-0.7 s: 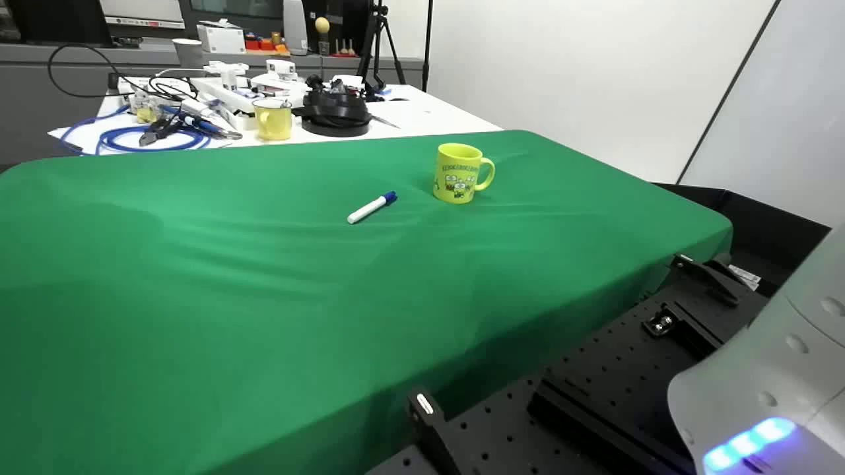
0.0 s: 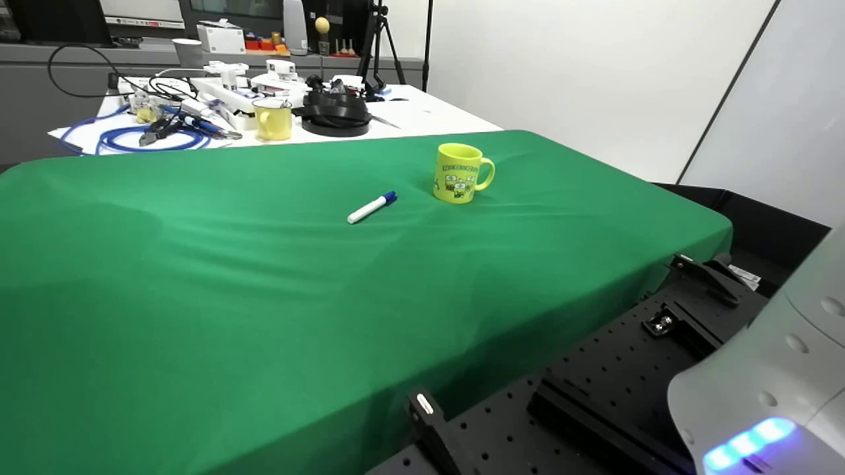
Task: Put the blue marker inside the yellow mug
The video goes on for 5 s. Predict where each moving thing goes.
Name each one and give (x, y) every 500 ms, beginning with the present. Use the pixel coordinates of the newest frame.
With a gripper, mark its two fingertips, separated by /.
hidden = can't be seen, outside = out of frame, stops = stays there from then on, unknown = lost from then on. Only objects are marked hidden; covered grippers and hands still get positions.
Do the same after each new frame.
gripper: outside outside (517, 22)/(459, 14) (429, 92)/(369, 85) (422, 95)/(363, 87) (415, 116)/(361, 102) (394, 163)/(344, 149) (393, 191)/(345, 179) (396, 208)/(350, 196) (395, 218)/(359, 208) (381, 220)/(367, 216)

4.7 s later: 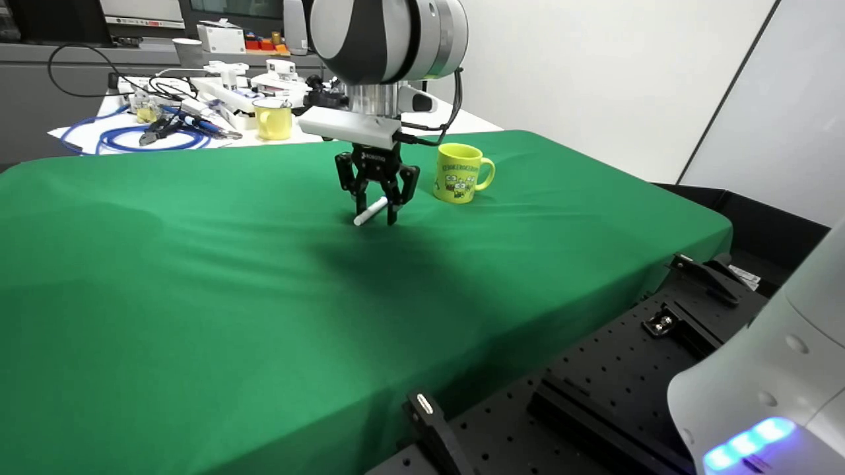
white marker with blue cap: (375, 208) (383, 190) (391, 171) (401, 152) (429, 134) (458, 116) (482, 102) (476, 114) (463, 120) (458, 135) (456, 155)
gripper: (392, 220)/(362, 212) (378, 220)/(370, 217) (381, 210)/(373, 208) (395, 156)/(388, 153) (433, 94)/(426, 89) (473, 83)/(467, 77) (482, 94)/(478, 89) (474, 105)/(471, 99) (461, 112)/(459, 107) (453, 124)/(451, 118) (438, 133)/(428, 116)

